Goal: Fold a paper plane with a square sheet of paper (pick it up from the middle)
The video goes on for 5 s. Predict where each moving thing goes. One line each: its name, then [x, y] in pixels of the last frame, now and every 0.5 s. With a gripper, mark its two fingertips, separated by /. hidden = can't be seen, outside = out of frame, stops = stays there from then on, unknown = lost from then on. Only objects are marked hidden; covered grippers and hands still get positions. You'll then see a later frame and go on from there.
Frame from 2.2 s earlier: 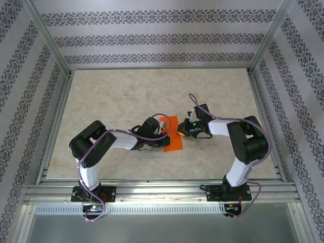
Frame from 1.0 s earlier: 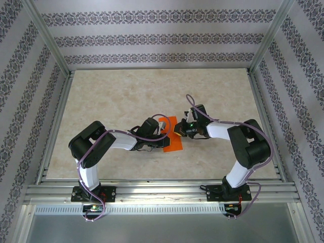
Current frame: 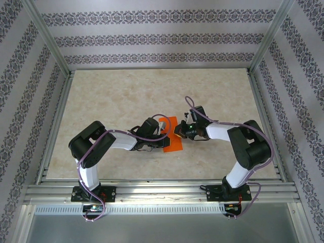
robot's left gripper: [170, 143]/[170, 143] [170, 144]/[170, 144] [171, 144]/[172, 144] [168, 149]/[168, 149] [161, 153]/[161, 153] [164, 138]/[165, 138] [168, 138]/[168, 138] [168, 140]/[168, 140] stops
robot's right gripper: [174, 132]/[174, 132] [175, 135]/[175, 135] [175, 135]/[175, 135] [175, 135]/[175, 135] [175, 135]/[175, 135] [175, 135]/[175, 135] [175, 133]/[176, 134] [179, 137]/[181, 138] [181, 146]/[183, 148] [178, 143]/[181, 145] [177, 141]/[181, 143]

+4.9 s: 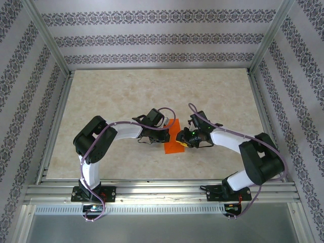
orange paper sheet: [173, 136] [173, 136] [172, 136] [172, 136] [171, 136] [175, 132] [184, 125] [192, 122] [185, 128] [177, 134] [170, 138]
robot's left gripper: [168, 141]/[169, 141] [169, 141]/[169, 141] [169, 141]/[169, 141] [169, 141]/[169, 141] [167, 142]/[168, 142] [160, 133]/[165, 133] [140, 125]/[156, 126] [127, 126]/[144, 126] [118, 129]/[135, 126] [111, 131]/[128, 126] [126, 134]/[140, 131]
robot's right gripper: [177, 140]/[181, 143] [178, 146]/[182, 149] [173, 137]/[178, 140] [174, 132]/[178, 134] [175, 132]/[175, 133] [176, 128]/[176, 128] [187, 121]/[187, 121] [193, 117]/[193, 117] [188, 122]/[188, 122] [166, 136]/[168, 135] [163, 131]/[170, 131]

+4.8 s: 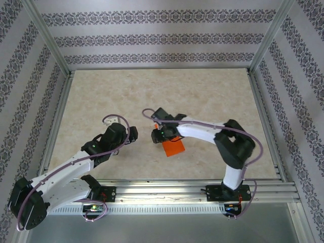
orange paper sheet: [170, 138] [170, 138] [169, 138] [169, 138] [169, 137] [169, 136] [169, 136] [169, 136] [167, 136] [165, 136] [163, 135]
robot's left gripper: [117, 134]/[133, 130] [142, 134]/[151, 133] [147, 135]/[154, 134] [151, 139]/[158, 137] [153, 135]/[159, 132] [157, 134]/[162, 132] [160, 133]/[163, 131] [160, 134]/[161, 133] [159, 133]/[159, 133] [155, 132]/[156, 131] [155, 131]/[155, 131]
robot's right gripper: [156, 139]/[162, 137] [178, 133]/[181, 134] [174, 136]/[175, 136] [173, 138]/[174, 138] [173, 138]/[173, 138] [173, 137]/[173, 138] [173, 137]/[173, 138] [173, 137]/[173, 138] [174, 132]/[177, 134] [189, 119]/[202, 122] [170, 138]/[181, 132]

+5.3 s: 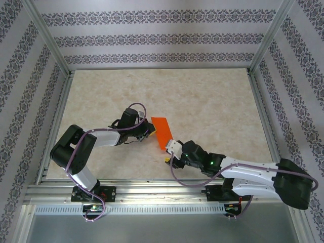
orange paper sheet: [163, 133] [163, 133] [163, 134] [163, 133] [158, 132] [155, 135] [155, 136] stops
robot's left gripper: [156, 130]/[156, 130] [156, 130]/[156, 129] [155, 130]/[156, 130] [155, 130]/[156, 130] [145, 128]/[150, 124] [156, 120]/[159, 118] [156, 128]/[157, 128] [156, 130]/[157, 129] stops
robot's right gripper: [166, 157]/[172, 146] [163, 152]/[167, 144] [162, 149]/[164, 145] [163, 146]/[163, 146] [161, 146]/[161, 146] [156, 149]/[156, 149] [155, 149]/[155, 149] [158, 143]/[158, 143] [161, 143]/[161, 143] stops

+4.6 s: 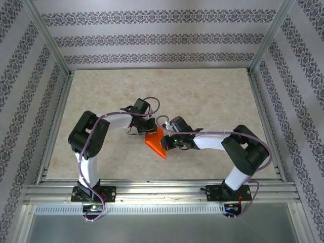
robot's left gripper: [155, 132]/[156, 131] [155, 132]/[156, 131] [155, 132]/[156, 131] [155, 132]/[156, 131] [155, 132]/[156, 131] [155, 132]/[156, 131] [155, 131]/[156, 131] [150, 125]/[153, 124] [148, 133]/[148, 133] [154, 140]/[154, 139] [154, 140]/[154, 140]

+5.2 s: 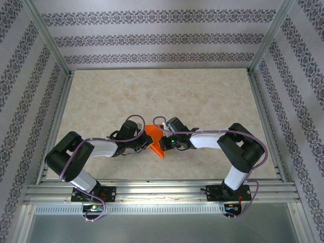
robot's right gripper: [160, 145]/[161, 145] [160, 145]/[161, 145] [160, 137]/[163, 136] [152, 149]/[153, 149] [154, 152]/[154, 152] [154, 154]/[155, 154] [156, 156]/[156, 156] [154, 157]/[155, 157] [158, 155]/[158, 155] [160, 154]/[160, 154] [160, 156]/[160, 156]

